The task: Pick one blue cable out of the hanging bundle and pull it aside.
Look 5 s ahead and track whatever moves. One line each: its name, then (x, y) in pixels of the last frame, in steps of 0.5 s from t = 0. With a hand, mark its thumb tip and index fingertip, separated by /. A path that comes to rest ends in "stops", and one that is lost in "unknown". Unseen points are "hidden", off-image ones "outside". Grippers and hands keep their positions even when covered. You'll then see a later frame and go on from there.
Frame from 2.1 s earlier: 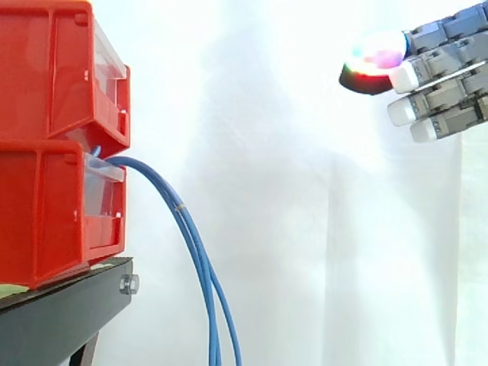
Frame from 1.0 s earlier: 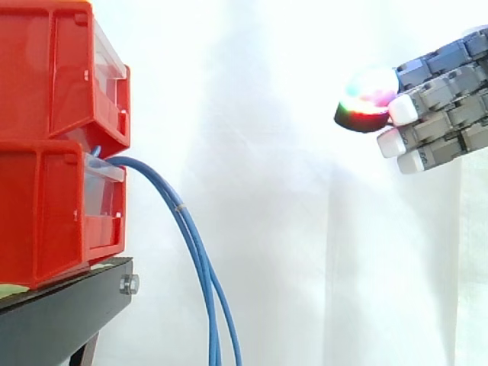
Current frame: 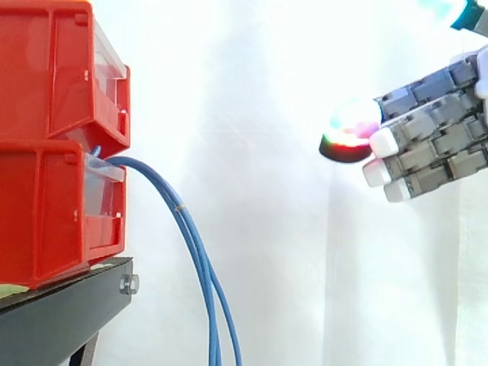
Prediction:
blue cable with tan band: (198, 241) (198, 241) (198, 241) (198, 241) (198, 241) (198, 241) (196, 241) (195, 240) (193, 239) (190, 238) (191, 234)
five-fingered robot hand with glowing fingertips: (417, 3)/(330, 127) (391, 46)/(307, 166) (364, 89)/(284, 205) (340, 143)/(263, 250) (323, 199)/(244, 302) (307, 230)/(227, 331) (287, 249)/(196, 347) (268, 253)/(173, 351) (258, 234)/(161, 330) (250, 211)/(152, 302) (243, 185)/(147, 270)

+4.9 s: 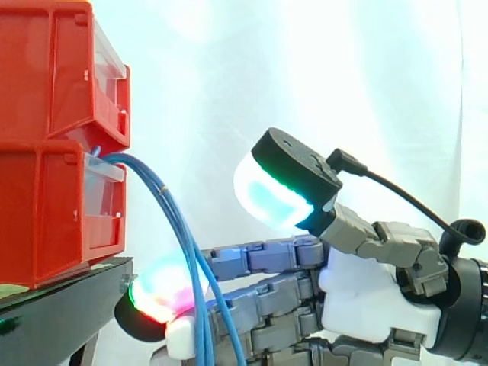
blue cable: (188, 236) (209, 224) (221, 215) (228, 211) (238, 196) (244, 188) (243, 192) (248, 190) (253, 186) (258, 181) (259, 172)
blue cable with tan band: (188, 236) (203, 223) (205, 219) (205, 219) (219, 202) (229, 192) (232, 192) (237, 190) (243, 186) (249, 182) (253, 173)
blue cable: (183, 239) (200, 225) (209, 219) (215, 217) (225, 201) (232, 193) (235, 194) (243, 190) (251, 185) (259, 180) (261, 172)
five-fingered robot hand with glowing fingertips: (244, 192)/(145, 280) (236, 154)/(147, 230) (224, 151)/(146, 204) (218, 174)/(155, 201) (218, 141)/(168, 178) (219, 133)/(179, 164) (220, 161)/(187, 163) (221, 159)/(195, 162) (222, 150)/(203, 161) (223, 141)/(210, 159) (224, 133)/(216, 154)

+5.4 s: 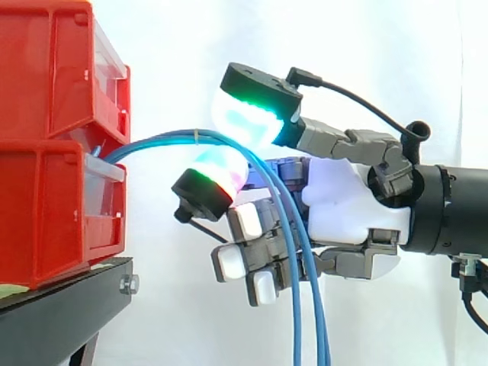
blue cable: (260, 165) (263, 169) (265, 172) (266, 176) (264, 181) (261, 187) (276, 168) (284, 154) (277, 165) (272, 186) (267, 171)
blue cable with tan band: (256, 165) (259, 168) (261, 170) (262, 173) (261, 178) (260, 183) (273, 166) (280, 152) (272, 163) (269, 183) (263, 167)
blue cable: (263, 165) (266, 169) (268, 172) (269, 176) (265, 182) (262, 187) (278, 170) (286, 157) (279, 167) (275, 186) (270, 171)
five-fingered robot hand with glowing fingertips: (225, 127)/(221, 150) (237, 142)/(226, 151) (250, 157)/(230, 152) (257, 166)/(233, 156) (255, 166)/(233, 163) (254, 166)/(233, 171) (249, 133)/(242, 155) (248, 108)/(248, 143) (260, 130)/(249, 155) (276, 177)/(253, 177) (266, 157)/(249, 160)

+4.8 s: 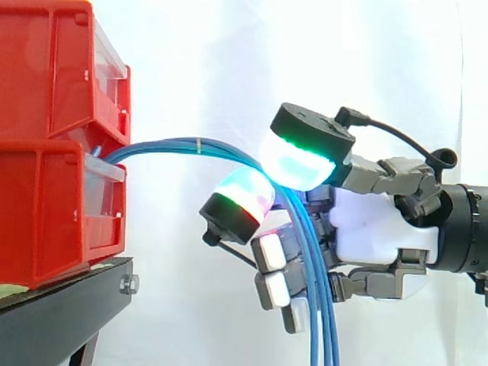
blue cable: (268, 178) (269, 161) (285, 165) (291, 157) (297, 155) (304, 152) (310, 140) (304, 142) (302, 150) (302, 145) (303, 140)
blue cable with tan band: (265, 175) (264, 157) (282, 161) (288, 153) (291, 149) (286, 157) (253, 194) (242, 207) stops
blue cable: (271, 179) (271, 161) (286, 167) (293, 159) (299, 156) (305, 153) (303, 145) (302, 145) (300, 152) (299, 147) (298, 141)
five-fingered robot hand with glowing fingertips: (270, 167)/(252, 172) (266, 148)/(249, 149) (261, 122)/(257, 154) (268, 127)/(264, 147) (281, 129)/(270, 143) (295, 132)/(278, 139) (310, 138)/(286, 133) (303, 106)/(286, 138) (289, 129)/(284, 144) (283, 123)/(282, 138) (276, 118)/(281, 132)

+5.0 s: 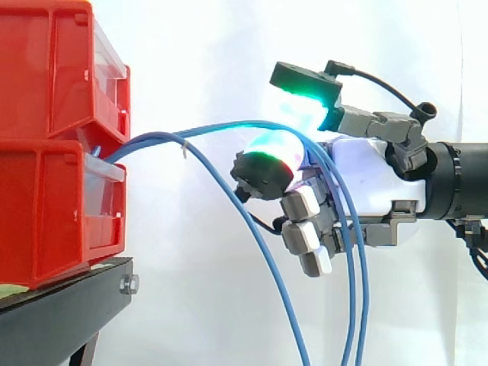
blue cable: (303, 140) (300, 139) (307, 140) (309, 140) (311, 141) (305, 141) (285, 147) (290, 151) (301, 155) (312, 177) (310, 204)
blue cable with tan band: (241, 207) (240, 207) (240, 208) (240, 209) (239, 209) (237, 209) (185, 222) (145, 235) (113, 248) stops
blue cable: (298, 141) (295, 140) (303, 141) (305, 142) (307, 143) (301, 144) (206, 216) (158, 242) (127, 252) stops
five-fingered robot hand with glowing fingertips: (276, 118)/(281, 132) (284, 117)/(279, 133) (293, 118)/(280, 129) (296, 119)/(283, 131) (299, 121)/(286, 133) (298, 124)/(279, 132) (289, 137)/(265, 139) (293, 141)/(271, 145) (300, 143)/(281, 150) (325, 171)/(308, 180) (343, 208)/(325, 216)

